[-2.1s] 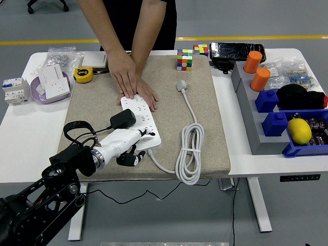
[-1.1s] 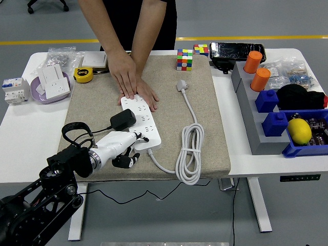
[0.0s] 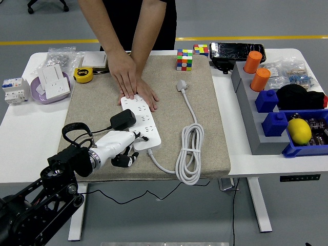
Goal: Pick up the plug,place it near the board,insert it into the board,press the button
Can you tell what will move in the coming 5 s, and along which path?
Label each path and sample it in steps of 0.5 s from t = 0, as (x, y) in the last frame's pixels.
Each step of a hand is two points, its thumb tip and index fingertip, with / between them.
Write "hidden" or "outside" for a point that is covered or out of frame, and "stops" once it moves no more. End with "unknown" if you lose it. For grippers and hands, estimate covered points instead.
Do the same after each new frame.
black power adapter plug: (123, 119) (123, 119) (123, 119) (123, 119) (123, 119) (123, 119) (123, 119) (123, 117) (113, 114) (104, 118) (107, 126)
white and black robot hand: (137, 153)/(148, 140) (139, 140)/(149, 127) (146, 114)/(149, 100) (148, 110)/(141, 91) (142, 122)/(133, 95) (135, 132)/(128, 110) (133, 129)/(123, 112) (128, 124)/(122, 109) (119, 121)/(112, 106) (110, 124)/(103, 110) (113, 117)/(102, 102)

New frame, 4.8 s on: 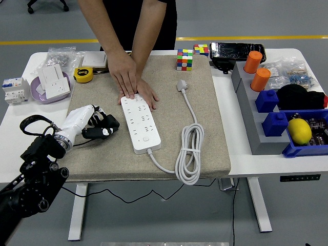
white and black robot hand: (113, 130)/(106, 117) (112, 98)/(97, 80) (78, 90)/(81, 84) (63, 86)/(76, 87) (55, 85)/(74, 90) (56, 85)/(75, 90) stops
human hand on the left: (134, 81)/(136, 92) (134, 81)/(136, 92) (133, 78)/(130, 90) (127, 84)/(122, 97) (123, 59)/(121, 70) (121, 18)/(125, 25) outside outside outside outside outside
human hand on the right: (119, 104)/(152, 110) (119, 104)/(152, 110) (119, 104)/(152, 110) (119, 101)/(151, 108) (121, 95)/(155, 104) (143, 56)/(165, 65) (171, 6)/(172, 13) outside outside outside outside

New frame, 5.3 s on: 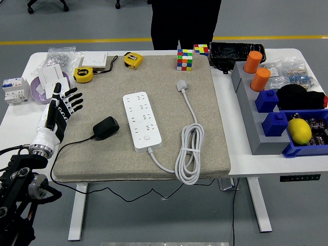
black power adapter plug: (106, 128) (106, 128) (106, 128) (106, 128) (106, 128) (106, 128) (106, 128) (106, 128) (107, 128) (115, 118) (129, 115)
white and black robot hand: (58, 84)/(77, 89) (61, 83)/(78, 88) (82, 91)/(84, 86) (116, 116)/(101, 87) (125, 130)/(111, 96) (123, 136)/(109, 104) (119, 138)/(108, 116) (116, 136)/(104, 119) (113, 133)/(104, 120) (121, 124)/(112, 109) (134, 123)/(128, 106)
human hand on the left: outside outside outside (136, 48)/(132, 62) (141, 82)/(139, 94) stops
human hand on the right: outside outside outside (128, 80)/(158, 97) (122, 97)/(154, 113) (121, 99)/(154, 114) (120, 98)/(154, 114) (119, 99)/(155, 113) (120, 99)/(154, 109) (120, 100)/(154, 112) (121, 99)/(154, 113)

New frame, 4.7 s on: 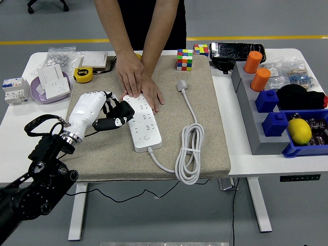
black power adapter plug: (121, 112) (135, 117) (133, 116) (128, 115) (126, 116) (125, 118) stops
white and black robot hand: (126, 119)/(118, 104) (139, 126)/(135, 107) (137, 125)/(134, 106) (132, 124)/(129, 105) (130, 125)/(127, 106) (129, 126)/(127, 108) (129, 127)/(127, 109) (132, 125)/(133, 103) (134, 126)/(141, 96) (126, 95)/(118, 75) (127, 101)/(117, 88)

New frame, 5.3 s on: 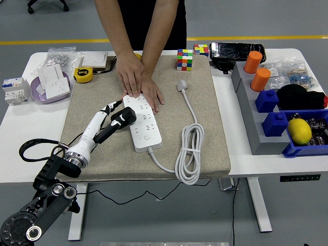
white and black robot hand: (129, 111)/(121, 101) (141, 122)/(130, 109) (147, 126)/(136, 108) (146, 127)/(133, 107) (144, 130)/(129, 110) (149, 135)/(136, 114) (154, 137)/(141, 116) (161, 128)/(150, 105) (153, 131)/(148, 107) (145, 143)/(148, 123) (141, 150)/(148, 135)

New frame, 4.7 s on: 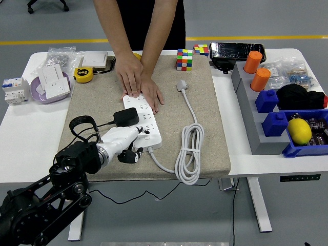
white and black robot hand: (142, 149)/(149, 133) (141, 151)/(148, 136) (139, 152)/(148, 137) (138, 142)/(145, 126) (133, 125)/(134, 110) (134, 116)/(114, 83) (143, 137)/(134, 96) (141, 149)/(150, 126) (139, 150)/(149, 137) (138, 151)/(147, 139) (137, 151)/(147, 139)

